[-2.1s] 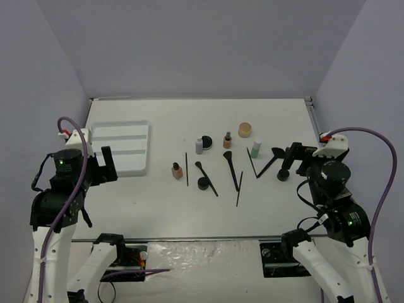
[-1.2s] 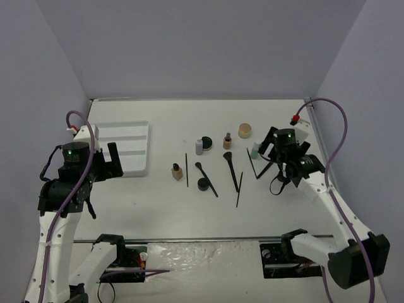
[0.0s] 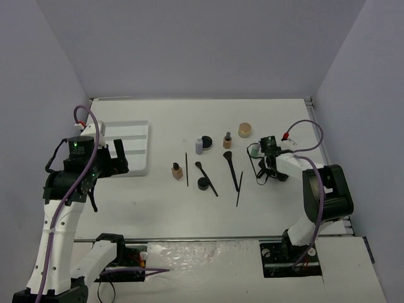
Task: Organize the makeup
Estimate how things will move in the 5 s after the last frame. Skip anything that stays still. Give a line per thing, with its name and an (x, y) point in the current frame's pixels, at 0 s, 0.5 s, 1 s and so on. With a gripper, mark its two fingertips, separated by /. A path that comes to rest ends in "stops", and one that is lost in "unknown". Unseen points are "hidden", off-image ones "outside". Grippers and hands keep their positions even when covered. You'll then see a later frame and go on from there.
black fan brush: (271, 162) (276, 143) (234, 131) (208, 128) (205, 131) (201, 134) (146, 134) (117, 140) (118, 141) stops
robot's left gripper: (102, 166)/(127, 163) (115, 155)/(138, 149) (167, 137)/(188, 134) (190, 126)/(208, 123) (201, 124)/(208, 122) (204, 128)/(205, 128) (148, 127)/(149, 126) (110, 136)/(110, 135) (113, 140)/(113, 138) (115, 142)/(115, 139) (116, 143)/(115, 132)
robot's right gripper: (265, 169)/(267, 170) (272, 150)/(273, 151) (234, 134)/(235, 134) (209, 142)/(209, 141) (203, 142)/(204, 142) (197, 144)/(208, 140) (207, 147)/(227, 140) (225, 147)/(246, 141) (236, 148)/(259, 144) (238, 149)/(261, 146) (239, 150)/(262, 147)

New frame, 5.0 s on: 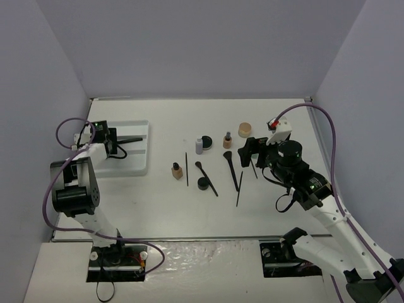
large black powder brush: (232, 170) (232, 170) (232, 170) (231, 171) (230, 171) (230, 171) (229, 171) (229, 171) (220, 155) (201, 144) (198, 144)
robot's left gripper: (116, 143)/(115, 133) (131, 133)/(144, 119) (121, 158)/(143, 150) (121, 165)/(143, 158) (123, 165)/(145, 158) (124, 165)/(146, 158) (124, 165)/(146, 158) (124, 166)/(146, 159) (141, 161)/(160, 153) (179, 142)/(196, 137) (196, 137)/(206, 134)
robot's right gripper: (239, 150)/(262, 147) (237, 163)/(257, 162) (231, 177)/(242, 177) (229, 175)/(232, 175) (228, 176)/(236, 176) (230, 176)/(233, 176) (229, 176)/(232, 176) (229, 176)/(231, 176) (217, 158)/(219, 158) (201, 154)/(202, 154) (198, 154)/(199, 153)

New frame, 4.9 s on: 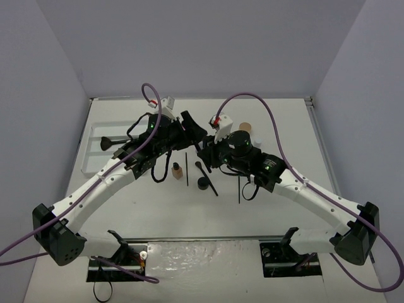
large black powder brush: (198, 145) (197, 143) (168, 134) (126, 128) (123, 139) (124, 148) (122, 149) (122, 149) (122, 149) hidden (122, 149)
medium black blush brush: (206, 178) (206, 178) (206, 178) (206, 178) (206, 178) (206, 178) (206, 178) (206, 178) (212, 176) (215, 167) (206, 153)
robot's left gripper: (193, 137)/(206, 133) (199, 135)/(200, 135) (184, 131)/(185, 130) (119, 122)/(120, 121) (118, 137)/(118, 135) (117, 141)/(118, 133) (111, 137)/(115, 122) (97, 140)/(116, 127) (99, 150)/(121, 140) (127, 150)/(149, 143) (176, 144)/(196, 139)
robot's right gripper: (198, 154)/(200, 154) (198, 152)/(199, 151) (193, 154)/(206, 147) (209, 152)/(230, 145) (220, 154)/(241, 148) (222, 160)/(243, 154) (220, 170)/(236, 165) (212, 193)/(222, 188) (216, 190)/(219, 189) (222, 186)/(222, 186) (209, 164)/(210, 164)

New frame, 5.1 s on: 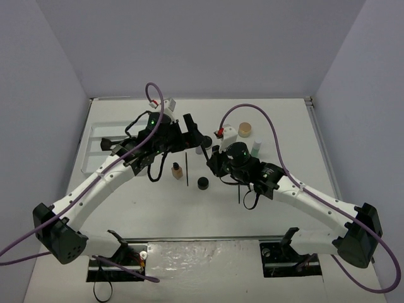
medium black blush brush: (205, 151) (203, 151) (203, 150) (161, 142) (125, 137) (123, 144) (123, 143) (121, 148) (121, 148) (121, 148) hidden
long thin black brush: (239, 186) (239, 186) (239, 186) (239, 186) (239, 186) (239, 186) (239, 186) (239, 186) (238, 185) (237, 185) (230, 177)
robot's left gripper: (184, 143)/(204, 138) (196, 140)/(205, 137) (202, 138)/(203, 138) (177, 130)/(178, 130) (113, 135)/(114, 134) (117, 141)/(118, 140) (117, 140)/(117, 135) (111, 134)/(112, 122) (103, 136)/(119, 122) (115, 147)/(137, 140) (148, 148)/(169, 144)
robot's right gripper: (208, 164)/(208, 164) (205, 163)/(206, 163) (205, 162)/(205, 162) (199, 164)/(218, 157) (222, 156)/(244, 154) (228, 159)/(251, 158) (230, 162)/(252, 161) (230, 172)/(249, 172) (232, 186)/(241, 187) (237, 185)/(237, 185) (227, 175)/(227, 175)

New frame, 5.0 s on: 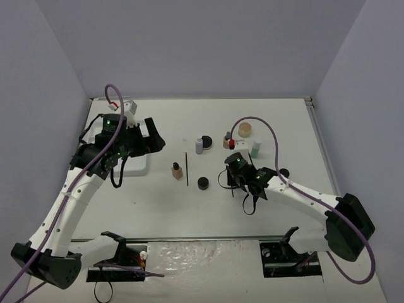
long thin black brush: (230, 177) (210, 158) (208, 157) (191, 149) (150, 132) (125, 136) (127, 142) (127, 146) stops
robot's left gripper: (144, 148)/(166, 144) (188, 149)/(207, 145) (207, 143)/(211, 142) (210, 143)/(210, 143) (150, 123)/(150, 122) (115, 132)/(115, 132) (115, 139)/(116, 135) (109, 136)/(112, 124) (101, 137)/(119, 124) (101, 144)/(122, 134) (101, 144)/(122, 134)
robot's right gripper: (230, 177)/(230, 177) (209, 158)/(209, 158) (206, 157)/(206, 157) (202, 157)/(208, 155) (209, 152)/(230, 147) (224, 154)/(246, 150) (230, 158)/(253, 154) (236, 162)/(258, 160) (242, 170)/(259, 171) (242, 176)/(257, 177) (247, 175)/(250, 175)

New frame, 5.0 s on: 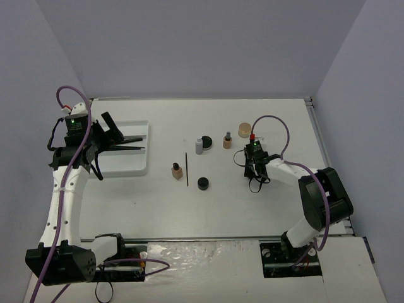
short thin black brush: (252, 162) hidden (224, 148) (212, 143) (208, 143) (203, 139) (140, 131) (123, 139) (125, 145) stops
robot's left gripper: (101, 145)/(122, 134) (110, 146)/(130, 136) (147, 146)/(165, 138) (189, 138)/(206, 133) (208, 136)/(213, 135) (209, 134)/(209, 134) (138, 125)/(138, 125) (116, 137)/(116, 137) (115, 140)/(115, 138) (116, 136)/(120, 125) (175, 133)/(189, 130)
robot's right gripper: (247, 175)/(249, 175) (237, 178)/(237, 178) (231, 167)/(231, 167) (216, 160)/(216, 160) (212, 159)/(212, 159) (206, 159)/(214, 156) (206, 158)/(226, 152) (214, 157)/(235, 151) (216, 159)/(237, 153) (216, 161)/(237, 155) (220, 160)/(241, 156)

